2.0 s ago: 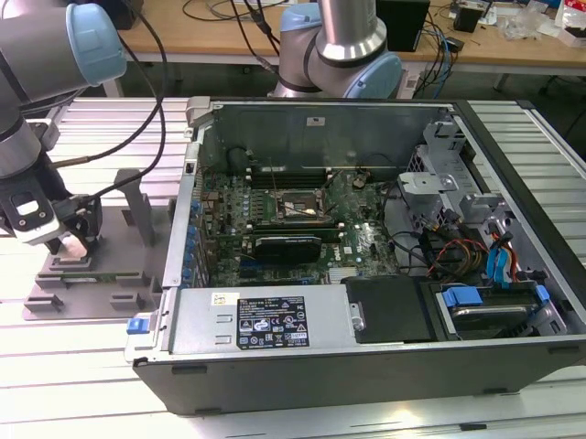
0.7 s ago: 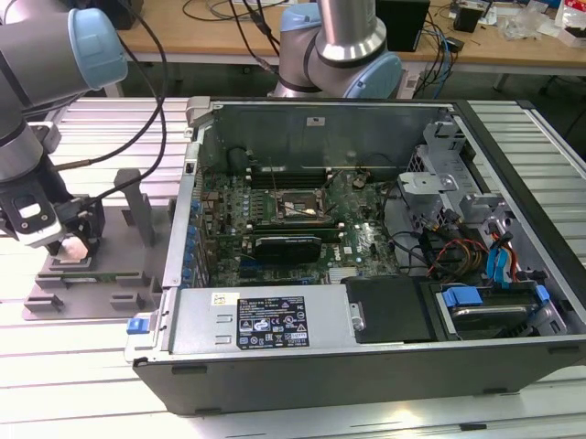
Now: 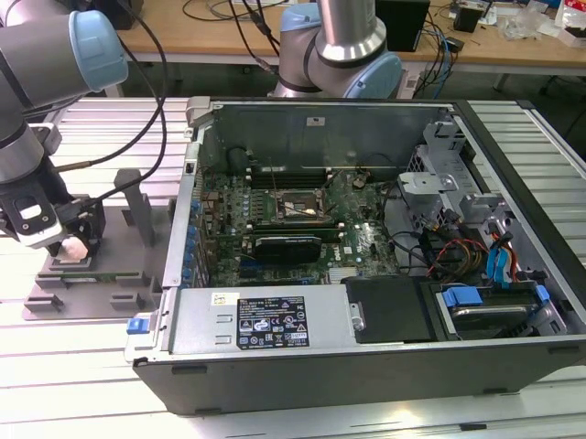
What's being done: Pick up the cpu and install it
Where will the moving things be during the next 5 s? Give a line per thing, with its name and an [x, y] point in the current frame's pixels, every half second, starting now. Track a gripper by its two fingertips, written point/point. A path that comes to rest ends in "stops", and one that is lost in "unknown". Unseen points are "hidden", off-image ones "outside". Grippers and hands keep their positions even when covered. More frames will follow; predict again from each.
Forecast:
silver square CPU: [72, 250] [72, 250] [72, 248] [70, 246] [67, 241] [63, 235] [59, 230] [55, 224] [50, 218] [46, 211] [41, 204]
gripper: [102, 253]/[68, 255] [101, 253]/[70, 255] [100, 253]/[70, 255] [97, 249]/[67, 251] [94, 244]/[64, 246] [91, 239]/[60, 240] [89, 236]/[58, 238] [84, 227]/[51, 229] [79, 219]/[46, 221] [75, 213]/[42, 215] [72, 209]/[38, 211]

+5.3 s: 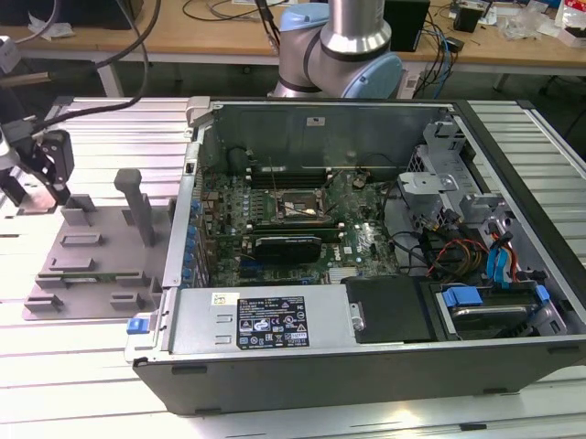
silver square CPU: [38, 200] [34, 193] [29, 186] [24, 179] [19, 172] [14, 164] [7, 151] [2, 138] [0, 132] [4, 129] [13, 128]
gripper: [70, 206]/[36, 207] [68, 201]/[33, 203] [64, 194]/[28, 196] [60, 188]/[23, 190] [55, 179]/[17, 181] [50, 171]/[12, 173] [44, 161]/[5, 163] [36, 146]/outside [32, 141]/outside [42, 141]/[1, 143] [54, 140]/[13, 142]

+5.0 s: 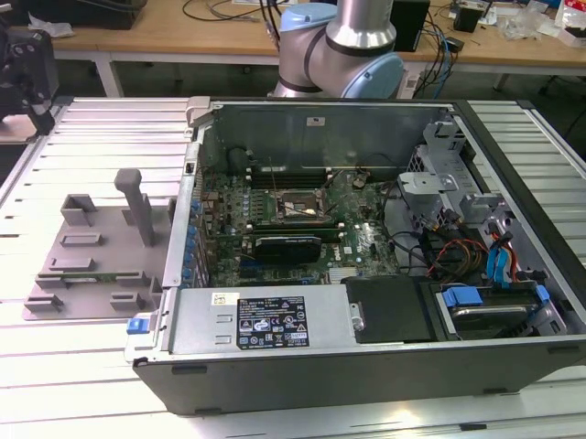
silver square CPU: [13, 128] [23, 129] [34, 129] [46, 129] [60, 129] [78, 129] [96, 129] [110, 129] [124, 129] [140, 128] [151, 128]
gripper: [54, 140]/[13, 142] [66, 140]/[25, 142] [75, 140]/[34, 142] [85, 140]/[44, 142] [96, 140]/[56, 142] [112, 139]/[72, 141] [129, 139]/[89, 141] [146, 139]/[107, 141] [159, 139]/[119, 141] [171, 139]/[132, 140] [182, 138]/[143, 140]

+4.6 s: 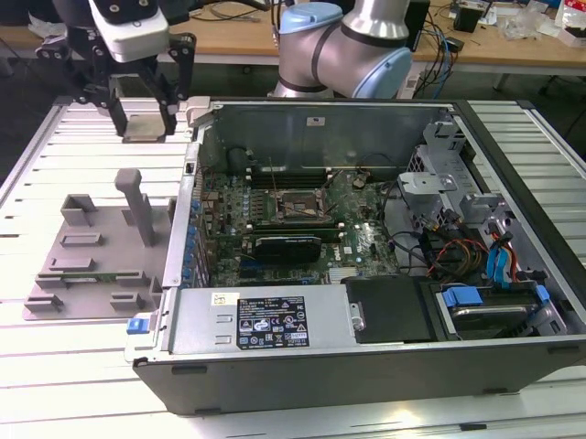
silver square CPU: [145, 128] [153, 128] [162, 128] [170, 128] [189, 129] [208, 130] [227, 131] [245, 132] [266, 137] [288, 144] [311, 151]
gripper: [175, 138]/[136, 140] [183, 138]/[144, 140] [191, 138]/[152, 140] [200, 138]/[161, 140] [215, 138]/[176, 140] [226, 138]/[187, 139] [252, 137]/[214, 139] [273, 141]/[236, 142] [301, 149]/[265, 151] [316, 153]/[281, 155] [338, 157]/[305, 159]

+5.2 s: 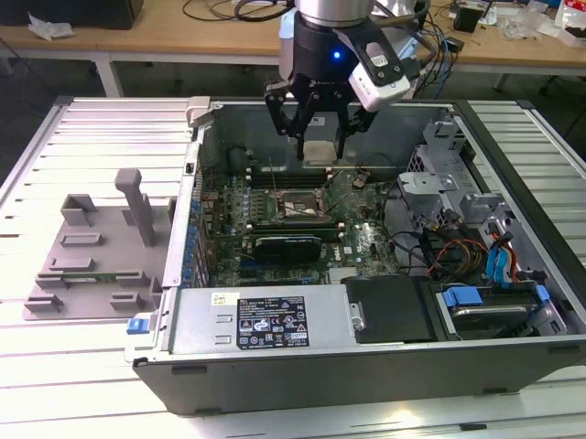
silver square CPU: [320, 154] [310, 158] [304, 159] [302, 160] [302, 161] stops
gripper: [334, 159]/[302, 161] [323, 164]/[292, 165] [318, 163]/[288, 164] [317, 163]/[288, 165] [316, 165]/[287, 166] [316, 165]/[287, 166] [316, 165]/[287, 167] [316, 165]/[287, 166] [317, 167]/[287, 166] stops

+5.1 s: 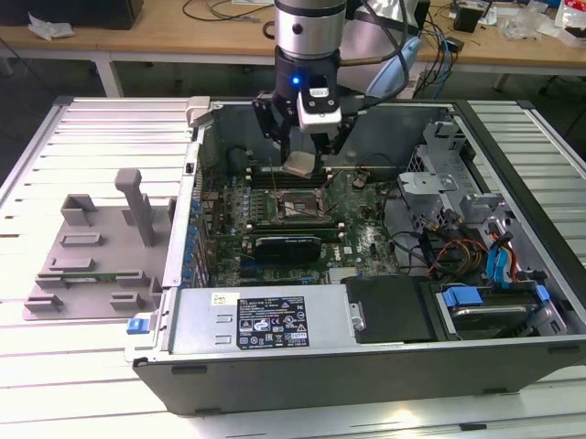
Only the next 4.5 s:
gripper: [316, 172]/[288, 164] [315, 174]/[289, 164] [314, 176]/[291, 163] [312, 178]/[292, 163] [310, 179]/[293, 163] [307, 181]/[295, 163] [305, 182]/[296, 163] [303, 182]/[297, 163] stops

